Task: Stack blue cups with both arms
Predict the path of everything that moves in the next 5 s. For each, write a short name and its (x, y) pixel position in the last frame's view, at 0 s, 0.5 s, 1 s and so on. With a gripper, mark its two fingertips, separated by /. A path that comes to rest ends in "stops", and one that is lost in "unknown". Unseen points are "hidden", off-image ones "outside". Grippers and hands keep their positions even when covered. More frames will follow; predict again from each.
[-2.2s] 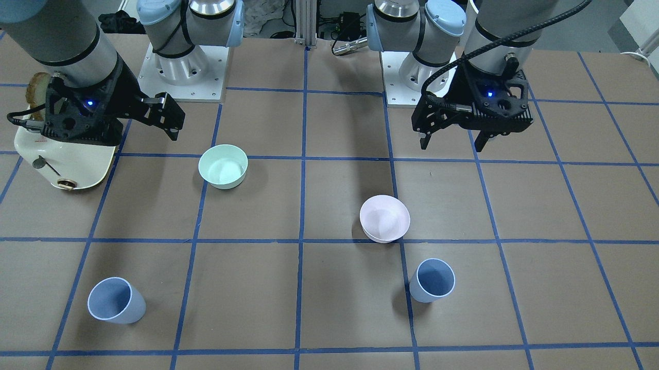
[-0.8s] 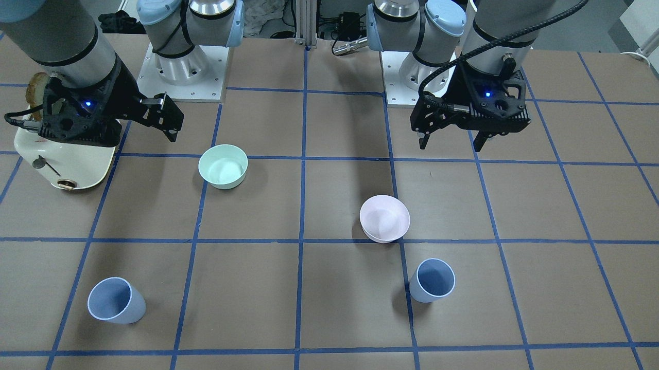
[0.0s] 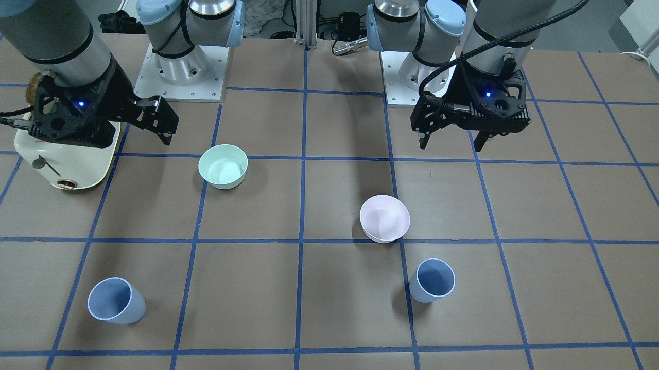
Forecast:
blue cup: (116, 301) (116, 301) (116, 301) (116, 301) (116, 301) (116, 301) (116, 300) (111, 288) (101, 259) (95, 242) (95, 242)
robot's left gripper: (473, 149)/(423, 147) (473, 149)/(423, 147) (472, 149)/(423, 146) (472, 149)/(423, 146) (472, 149)/(423, 146) (473, 149)/(423, 146) (473, 149)/(423, 146) (471, 154)/(422, 151) (461, 217)/(414, 212) (446, 268)/(403, 261) (424, 280)/(399, 275)
robot's right gripper: (168, 141)/(116, 136) (153, 166)/(101, 159) (96, 239)/(44, 230) (84, 287)/(35, 278) (94, 295)/(48, 286) (110, 295)/(67, 287) (114, 298)/(93, 294) (98, 292)/(95, 292) (81, 252)/(78, 251) (78, 240)/(76, 240) (79, 241)/(76, 241)

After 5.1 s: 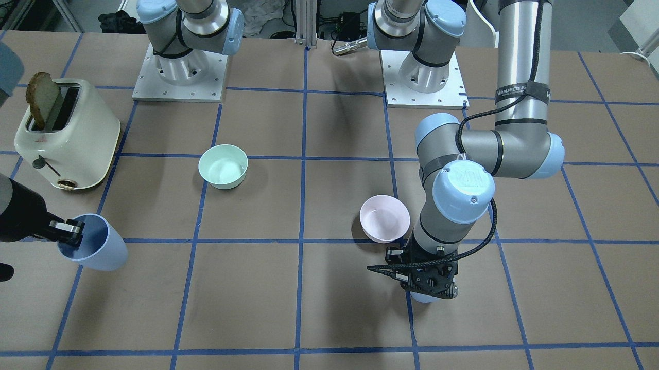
blue cup: (95, 243) (94, 243) (93, 243) (97, 240) (106, 236) (114, 231) (220, 216) (255, 220) (282, 225) (291, 228) (292, 229)
blue cup: (430, 281) (381, 271) (332, 262) (305, 255) (299, 251) (292, 248) stops
robot's left gripper: (418, 281)/(403, 278) (394, 283)/(392, 282) (328, 268)/(325, 268) (279, 244)/(277, 244) (311, 244)/(283, 237) (398, 191)/(348, 184) (447, 126)/(399, 122) (459, 145)/(411, 141) stops
robot's right gripper: (79, 241)/(76, 241) (79, 242)/(76, 241) (77, 241)/(75, 241) (77, 242)/(74, 242) (75, 241)/(73, 241) (99, 230)/(96, 230) (204, 214)/(201, 214) (258, 213)/(256, 213) (269, 223)/(267, 223) (271, 226)/(269, 226) (274, 227)/(272, 227)

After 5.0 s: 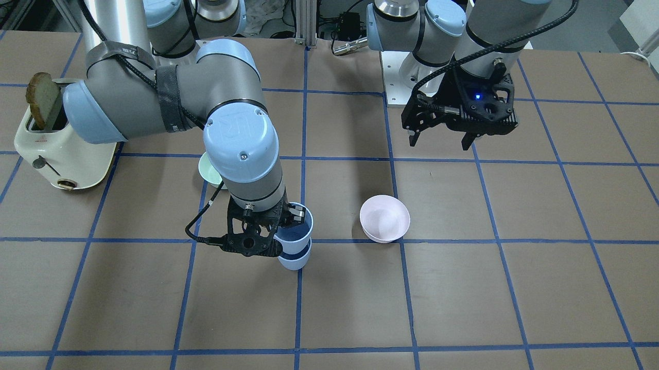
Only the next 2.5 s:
robot's right gripper: (274, 227)/(272, 227) (285, 229)/(261, 227) (236, 233)/(185, 227) (136, 201)/(81, 194) (138, 157)/(84, 151) (162, 150)/(109, 146)

